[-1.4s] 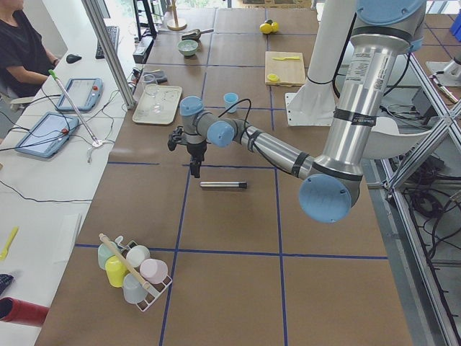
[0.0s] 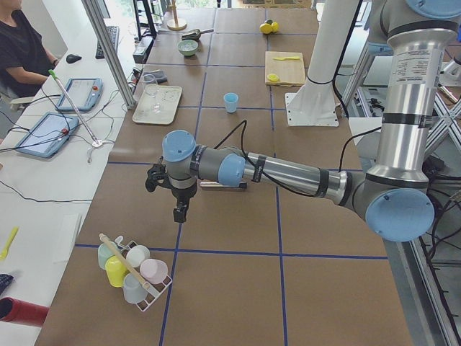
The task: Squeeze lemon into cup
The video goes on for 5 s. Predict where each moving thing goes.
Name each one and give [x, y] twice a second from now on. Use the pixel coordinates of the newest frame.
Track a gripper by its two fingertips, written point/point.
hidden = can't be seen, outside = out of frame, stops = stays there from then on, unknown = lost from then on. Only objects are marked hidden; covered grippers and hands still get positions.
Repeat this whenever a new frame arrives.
robot's left gripper: [183, 222]/[191, 199] [192, 242]/[201, 218] [193, 251]/[200, 225] [191, 250]/[198, 225] [190, 250]/[198, 224] [190, 248]/[195, 222] [189, 246]/[192, 220] stops

